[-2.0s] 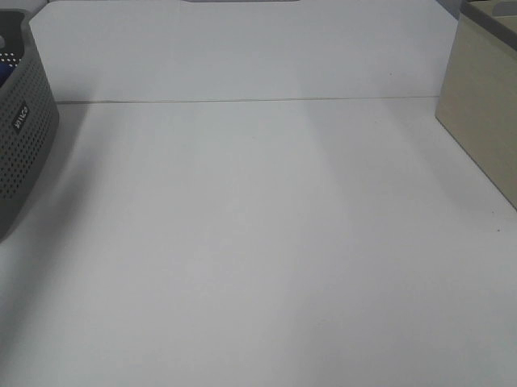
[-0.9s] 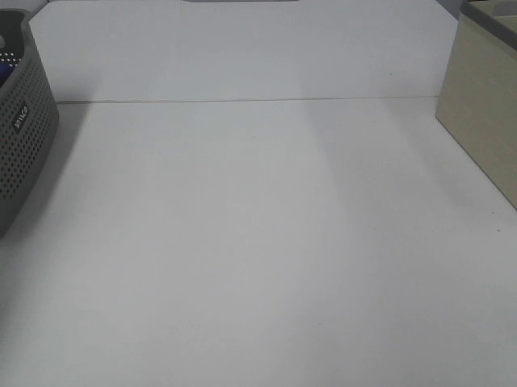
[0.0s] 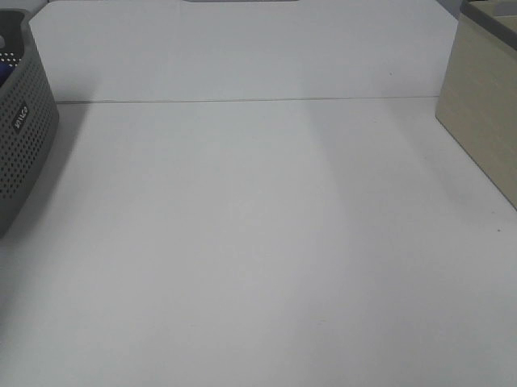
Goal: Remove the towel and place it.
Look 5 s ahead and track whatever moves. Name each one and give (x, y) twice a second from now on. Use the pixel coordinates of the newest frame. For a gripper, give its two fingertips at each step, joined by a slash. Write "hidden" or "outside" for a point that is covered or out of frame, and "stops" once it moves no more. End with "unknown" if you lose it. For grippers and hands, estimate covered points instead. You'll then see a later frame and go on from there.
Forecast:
blue towel: (4, 73) (4, 73) hidden hidden (15, 65) (72, 67) (81, 72) (82, 69) (84, 66) (86, 67) (94, 65)
right gripper: outside outside outside outside (488, 189)/(515, 137) (371, 139)/(405, 84) (279, 137)/(291, 91) (160, 120)/(175, 81) (113, 94)/(136, 73) (124, 90)/(130, 84) (143, 90)/(146, 85)

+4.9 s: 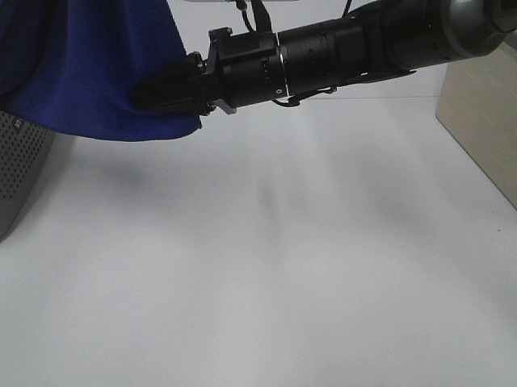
blue towel: (89, 68) (127, 46) (227, 63) (275, 83) (245, 87) (230, 75) (265, 65) (263, 62) (254, 60) (254, 57) (248, 64)
right gripper: (130, 97)/(133, 92) (232, 48)/(233, 43) outside outside outside outside outside outside outside outside outside

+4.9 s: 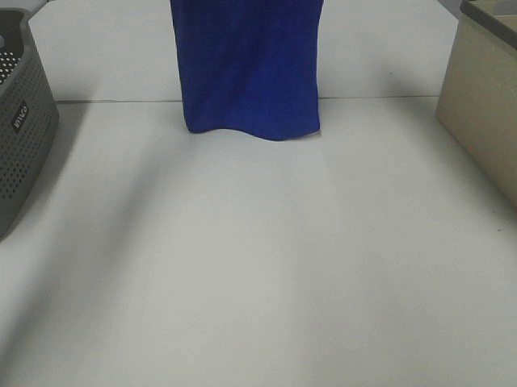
blue towel: (248, 65) (248, 62) (251, 60) (253, 61) (244, 65) (249, 71) (254, 78) (258, 86) (258, 97) (258, 165) (257, 246)
left gripper: outside outside outside outside outside outside outside outside outside (39, 145)/(46, 139) (16, 314)/(23, 308)
right gripper: outside outside outside outside outside outside outside outside (435, 2)/(441, 5) (451, 153)/(458, 161) (462, 297)/(469, 306)

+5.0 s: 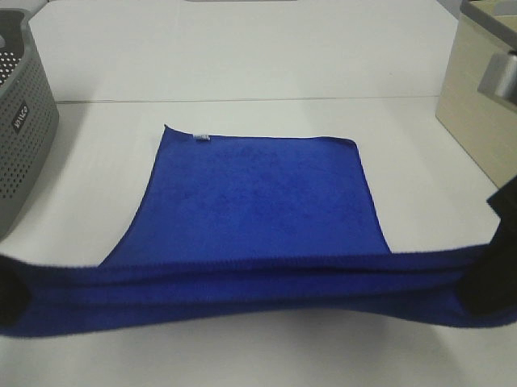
blue towel: (257, 246) (255, 261) (254, 276) (253, 283) (252, 283) (252, 283) (254, 284) (256, 284) stops
left gripper: (16, 314)/(23, 308) outside outside outside outside outside outside outside outside (53, 231)/(98, 230) (78, 194)/(117, 191)
right gripper: (462, 297)/(469, 306) outside outside outside outside outside outside outside outside (398, 190)/(443, 203) (390, 166)/(429, 179)

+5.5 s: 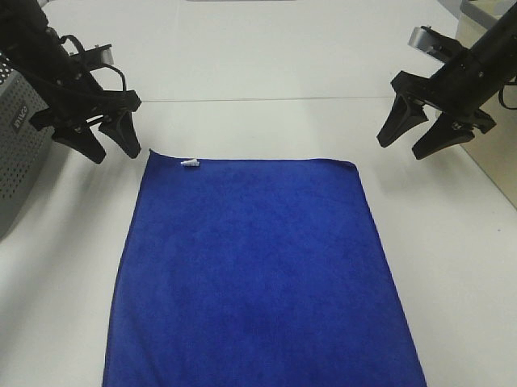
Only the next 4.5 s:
blue towel: (258, 284) (258, 284) (258, 284) (258, 284) (258, 284) (258, 284) (257, 271) (256, 250) (253, 245) (250, 248)
left gripper: (100, 160)/(135, 155) (114, 167)/(149, 161) (119, 177)/(151, 170) (122, 178)/(154, 172) (150, 171)/(186, 170) (168, 174)/(178, 173) (173, 142)/(177, 140) (173, 95)/(177, 92) (181, 80)/(185, 77) (187, 86)/(191, 82)
right gripper: (382, 143)/(417, 156) (366, 165)/(399, 176) (347, 171)/(378, 179) (332, 168)/(364, 174) (324, 167)/(353, 171) (334, 169)/(343, 172) (337, 142)/(341, 144) (337, 92)/(341, 95) (323, 77)/(326, 80) (314, 86)/(317, 90)

